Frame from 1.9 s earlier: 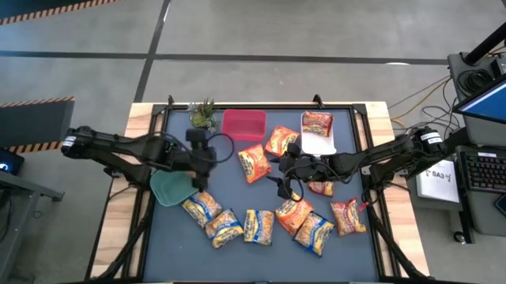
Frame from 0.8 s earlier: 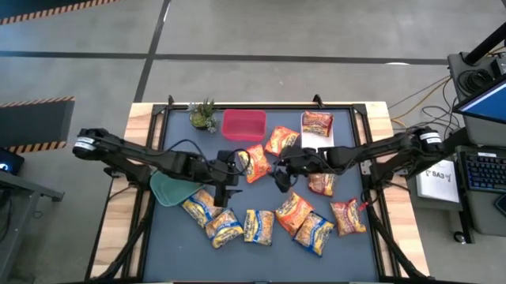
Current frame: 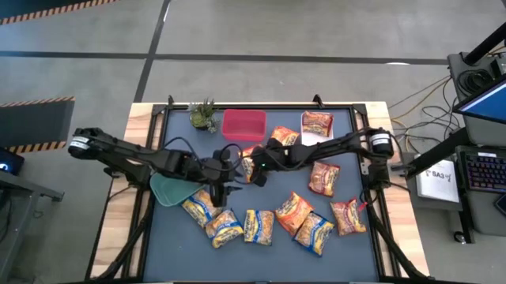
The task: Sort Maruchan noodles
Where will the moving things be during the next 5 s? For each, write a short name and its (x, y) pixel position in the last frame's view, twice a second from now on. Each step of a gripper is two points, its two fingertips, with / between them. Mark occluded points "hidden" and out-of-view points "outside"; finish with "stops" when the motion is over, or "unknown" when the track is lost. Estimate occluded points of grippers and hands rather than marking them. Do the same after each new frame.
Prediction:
orange ramen packet: (254, 163) (254, 163) (252, 168) (252, 182) (254, 188) (257, 187) (254, 181) (253, 178) stops
robot's left gripper: (242, 178)/(242, 188) (240, 179)/(240, 189) (227, 163)/(228, 173) (233, 170)/(233, 180) (245, 187)/(243, 196) (253, 186)/(252, 194) (251, 178)/(251, 182) (245, 181)/(245, 183) (242, 179)/(242, 181) (244, 180)/(244, 182) (238, 181)/(239, 183)
robot's right gripper: (252, 166)/(257, 156) (253, 164)/(256, 157) (256, 163)/(256, 163) (255, 187)/(255, 187) (270, 184)/(270, 184) (268, 183)/(268, 183) (267, 181)/(267, 181) (266, 175)/(268, 173) (260, 177)/(267, 169) stops

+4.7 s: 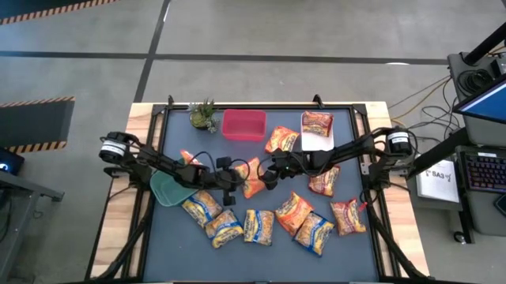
robot's left gripper: (242, 181)/(242, 182) (239, 181)/(239, 183) (244, 182)/(244, 184) (242, 183)/(242, 185) (242, 184)/(242, 185) (243, 184)/(243, 185) (242, 183)/(242, 185) (241, 174)/(241, 176) (243, 165)/(243, 171) (245, 158)/(247, 171) (249, 164)/(250, 172)
robot's right gripper: (258, 177)/(267, 168) (256, 175)/(265, 167) (257, 176)/(266, 168) (256, 176)/(264, 168) (247, 179)/(253, 172) (247, 177)/(251, 173) (248, 175)/(250, 173) (253, 169)/(254, 165) (255, 175)/(257, 170) stops

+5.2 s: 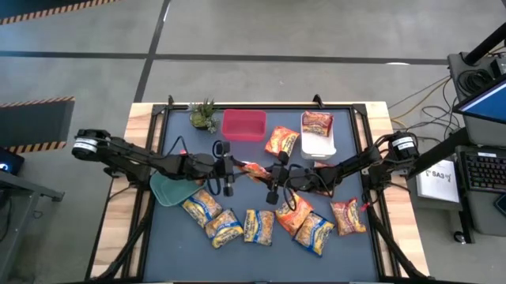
orange ramen packet: (255, 171) (256, 172) (249, 174) (225, 181) (196, 187) (189, 187) (183, 186) (180, 185) stops
robot's left gripper: (249, 165)/(249, 170) (249, 166)/(249, 169) (247, 169)/(247, 172) (220, 177)/(219, 180) (189, 182)/(188, 184) (183, 179)/(182, 180) (186, 179)/(185, 180) (187, 176)/(186, 178) (190, 173)/(185, 178) (189, 172)/(184, 180) (191, 175)/(187, 183)
robot's right gripper: (255, 176)/(256, 171) (254, 181)/(257, 169) (266, 175)/(270, 158) stops

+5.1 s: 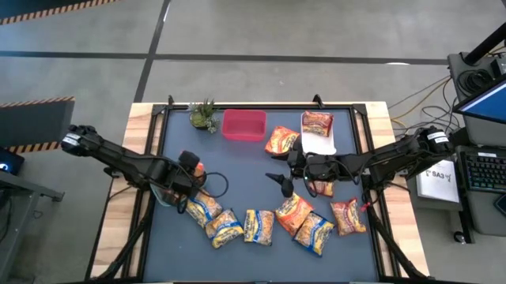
orange ramen packet: (281, 141) (281, 141) (281, 141) (281, 141) (281, 141) (281, 141) (281, 141) (281, 141) (278, 149) (270, 163) (251, 185)
robot's left gripper: (192, 176)/(189, 183) (196, 179)/(193, 187) (216, 191)/(215, 197) (217, 179)/(217, 182) (225, 181)/(225, 184) (228, 184)/(228, 187) (227, 183)/(227, 186) stops
robot's right gripper: (265, 173)/(270, 157) (267, 175)/(272, 159) (271, 176)/(275, 160) (272, 171)/(277, 159) (273, 171)/(280, 159) (277, 163)/(285, 154) (272, 161)/(278, 151) (275, 158)/(280, 149) (276, 154)/(276, 154) (264, 176)/(264, 176) (251, 195)/(252, 191)

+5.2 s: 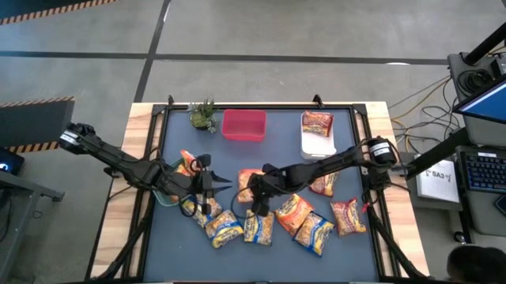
orange ramen packet: (251, 185) (252, 185) (252, 185) (251, 185) (247, 185) (247, 185) (244, 185) (246, 181) (247, 174) stops
robot's left gripper: (232, 182)/(232, 185) (243, 191)/(243, 194) (243, 194)/(243, 196) (241, 194)/(241, 196) (236, 195)/(236, 197) (237, 195)/(237, 197) (237, 195)/(237, 197) (237, 189)/(237, 191) (205, 182)/(205, 185) (196, 184)/(197, 190) (196, 180)/(197, 186)
robot's right gripper: (252, 197)/(254, 189) (265, 193)/(271, 183) (261, 191)/(269, 183) (258, 189)/(266, 180) (253, 189)/(261, 181) (246, 192)/(252, 184) (246, 189)/(249, 185) (248, 185)/(250, 180) (248, 179)/(250, 174) stops

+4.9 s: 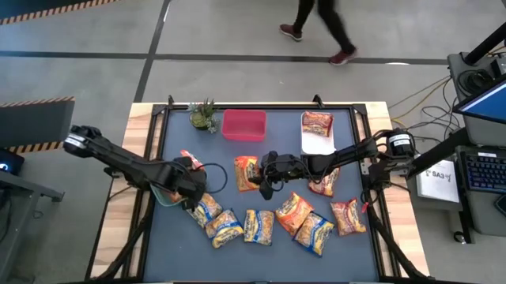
orange ramen packet: (247, 174) (247, 174) (246, 173) (241, 170) (213, 164) (193, 165) (190, 169) (188, 173) stops
robot's left gripper: (196, 180)/(197, 187) (196, 182)/(196, 184) (192, 178)/(192, 178) (181, 173)/(181, 173) (177, 168)/(177, 168) (175, 163)/(175, 163) (174, 162)/(174, 162) (179, 163)/(179, 163) (187, 163)/(187, 163) (186, 173)/(186, 173) (185, 174)/(185, 174)
robot's right gripper: (248, 179)/(250, 174) (248, 179)/(250, 174) (248, 179)/(249, 173) (243, 176)/(244, 170) (215, 171)/(217, 165) (195, 170)/(198, 164) (189, 175)/(193, 165) (189, 177)/(193, 168) (190, 173)/(191, 170) (188, 169)/(188, 169) (185, 167)/(185, 167)

